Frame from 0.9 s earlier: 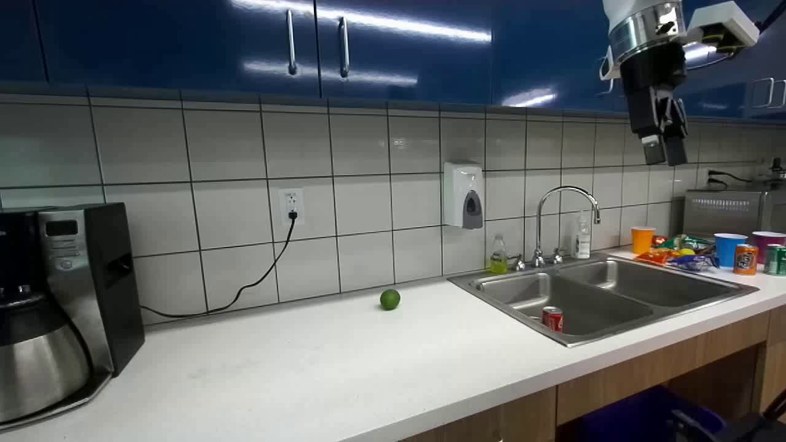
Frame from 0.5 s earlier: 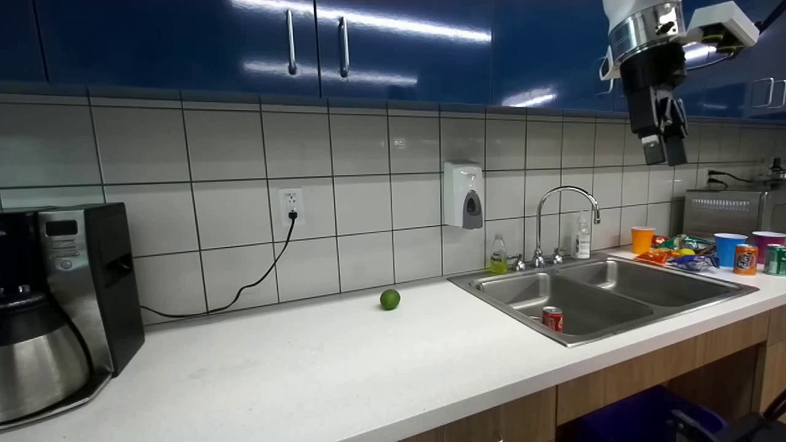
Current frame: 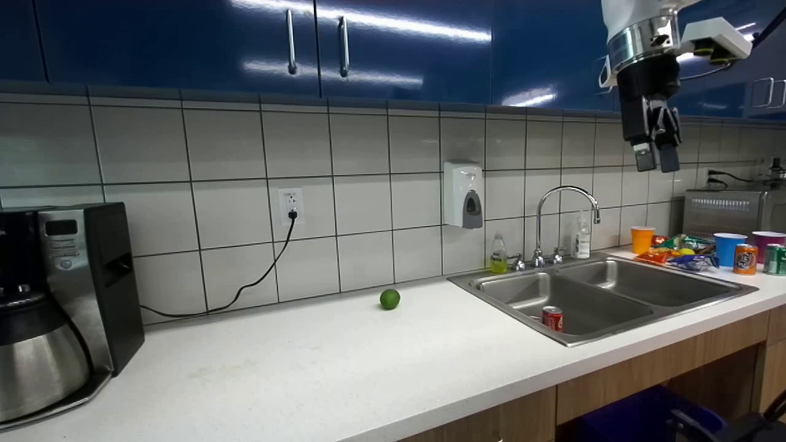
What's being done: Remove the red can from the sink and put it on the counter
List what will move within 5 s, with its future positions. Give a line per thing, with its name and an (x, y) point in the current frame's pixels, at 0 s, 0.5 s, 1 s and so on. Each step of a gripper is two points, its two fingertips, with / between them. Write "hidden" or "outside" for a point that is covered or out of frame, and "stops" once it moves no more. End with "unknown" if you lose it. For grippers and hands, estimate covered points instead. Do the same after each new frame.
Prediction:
gripper: (667, 172)/(649, 171) (656, 209)/(629, 210) (645, 240)/(615, 244) (616, 267)/(586, 271) (598, 285)/(570, 289) (595, 301)/(568, 305) (585, 309)/(558, 314) (577, 314)/(551, 319) (574, 318)/(548, 323) (571, 319)/(545, 324) (564, 322)/(546, 325)

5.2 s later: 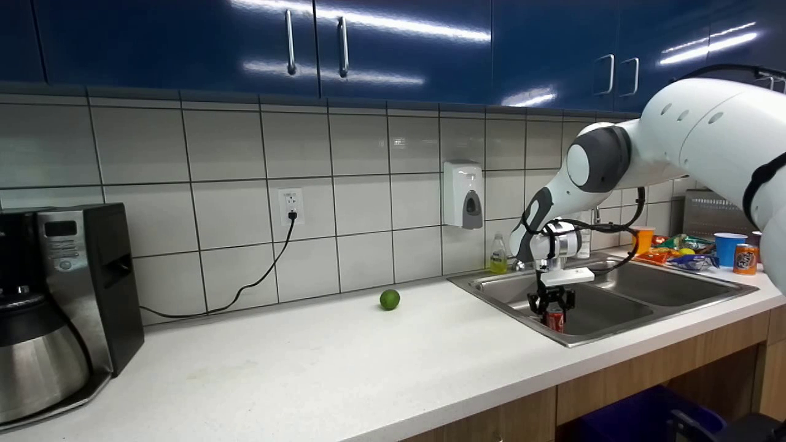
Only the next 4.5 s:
red soda can: (554, 324) (553, 315) (554, 288) (561, 272) (553, 277) (539, 289) (527, 302) (515, 315) (511, 320) (511, 320)
gripper: (563, 322)/(545, 325) (561, 314)/(544, 318) (561, 283)/(543, 286) (571, 267)/(553, 270) (567, 270)/(549, 275) (536, 285)/(520, 290) (523, 297)/(508, 304) (520, 313)/(505, 321) (521, 311)/(502, 321) (523, 293)/(501, 303)

